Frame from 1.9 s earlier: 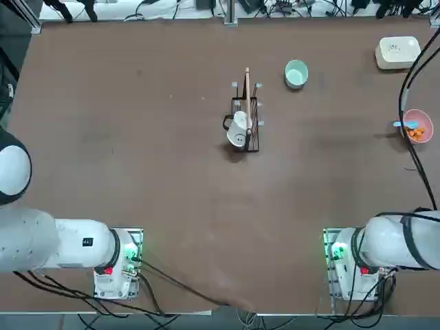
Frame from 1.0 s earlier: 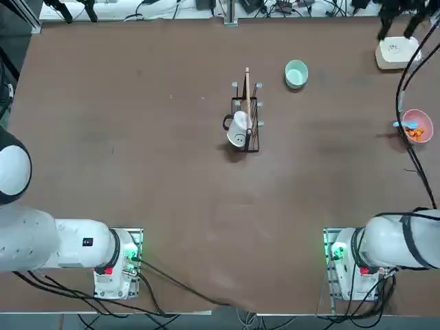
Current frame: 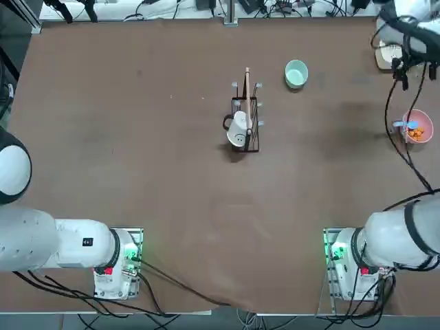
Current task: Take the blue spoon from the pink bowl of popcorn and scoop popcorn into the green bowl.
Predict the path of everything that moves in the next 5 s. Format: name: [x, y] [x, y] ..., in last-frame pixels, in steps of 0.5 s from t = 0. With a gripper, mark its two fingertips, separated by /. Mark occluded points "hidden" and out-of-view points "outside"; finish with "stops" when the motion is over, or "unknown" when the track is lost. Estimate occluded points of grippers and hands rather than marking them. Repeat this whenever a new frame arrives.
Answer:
right gripper: [405, 89]/[433, 79] [390, 108]/[413, 100] [384, 120]/[404, 113] [388, 126]/[405, 119] [393, 130]/[406, 123] [399, 129]/[406, 124] [402, 126]/[407, 123] [400, 122]/[405, 119] [398, 118]/[402, 116] [396, 118]/[400, 115] [394, 116]/[398, 113]

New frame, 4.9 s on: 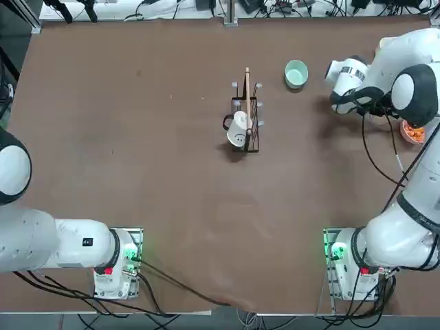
blue spoon: hidden [397, 111] [401, 114] [406, 118] [411, 122] [412, 124] [415, 126] [415, 128] [409, 129] stops
right gripper: [395, 117]/[399, 114] [392, 113]/[397, 111] [400, 112]/[406, 110] [408, 115]/[415, 114] [414, 119]/[421, 119] [415, 123]/[422, 123] [417, 126]/[424, 125] [415, 127]/[422, 126] [406, 127]/[413, 125] [402, 127]/[408, 125] [402, 128]/[408, 126]

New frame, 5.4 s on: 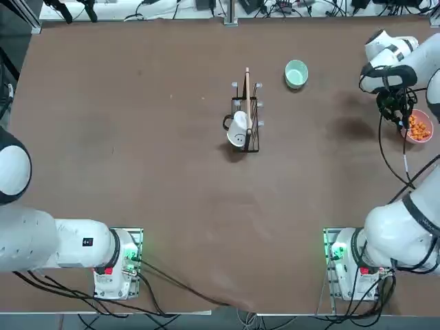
blue spoon: [406, 129] [406, 129] [408, 124] [411, 120] [412, 116] hidden hidden hidden hidden hidden hidden
orange popcorn piece: [415, 131] [415, 131] [416, 127] [417, 121] hidden hidden hidden hidden hidden hidden hidden
right gripper: [400, 129]/[407, 126] [401, 129]/[408, 126] [402, 125]/[409, 122] [405, 123]/[412, 119] [407, 119]/[413, 115] [402, 101]/[407, 98] [389, 84]/[393, 80] [364, 71]/[369, 68] [333, 65]/[338, 61] [311, 65]/[316, 62] [301, 68]/[306, 65]

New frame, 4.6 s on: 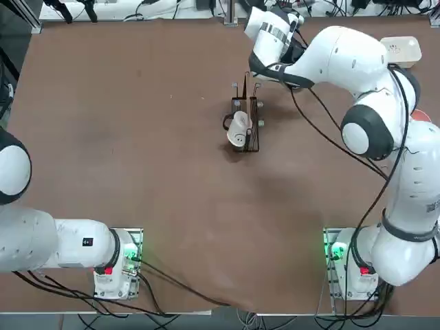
blue spoon: hidden hidden hidden [293, 72] [294, 69] [301, 67] [310, 66] [338, 67] hidden hidden [416, 119]
right gripper: [307, 66]/[311, 63] [300, 69]/[305, 66] [295, 70]/[300, 67] [291, 70]/[297, 68] [291, 65]/[297, 65] [299, 64]/[305, 64] [309, 65]/[315, 64] [353, 75]/[359, 73] [388, 88]/[394, 85] [408, 104]/[414, 101] [413, 120]/[422, 117]

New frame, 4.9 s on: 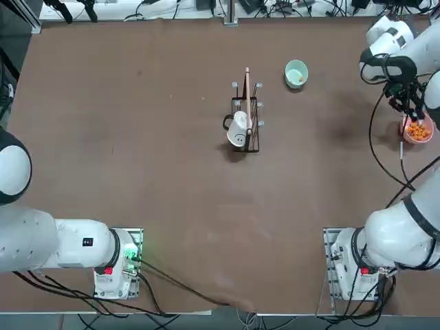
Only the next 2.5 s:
right gripper: [415, 120]/[421, 118] [408, 120]/[424, 115] [397, 113]/[421, 107] [381, 90]/[405, 89] [371, 64]/[394, 68] [368, 48]/[390, 54]

